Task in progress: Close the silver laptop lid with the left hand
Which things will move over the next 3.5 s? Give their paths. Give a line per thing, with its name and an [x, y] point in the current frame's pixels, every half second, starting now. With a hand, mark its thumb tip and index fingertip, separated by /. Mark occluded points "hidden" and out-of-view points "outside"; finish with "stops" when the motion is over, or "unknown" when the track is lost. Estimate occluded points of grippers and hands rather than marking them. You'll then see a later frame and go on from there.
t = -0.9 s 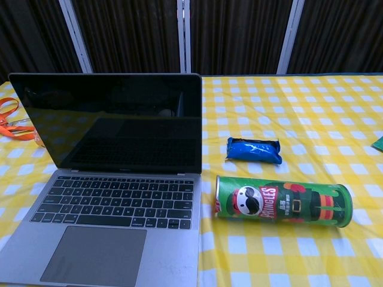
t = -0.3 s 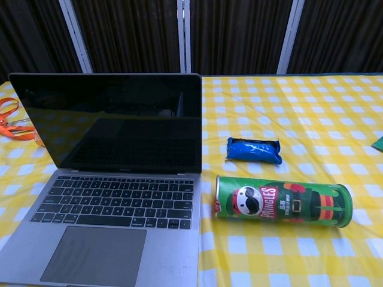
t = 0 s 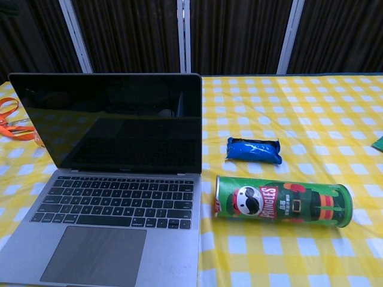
silver laptop: [109, 182] [109, 182] [109, 182] [107, 197] [106, 219] [105, 231] stops
left robot hand: outside [14, 48]/[74, 53] [16, 60]/[75, 72] [5, 105]/[64, 93] [0, 155]/[55, 132] [0, 200]/[65, 185] [27, 212]/[89, 222] [38, 217]/[91, 231]

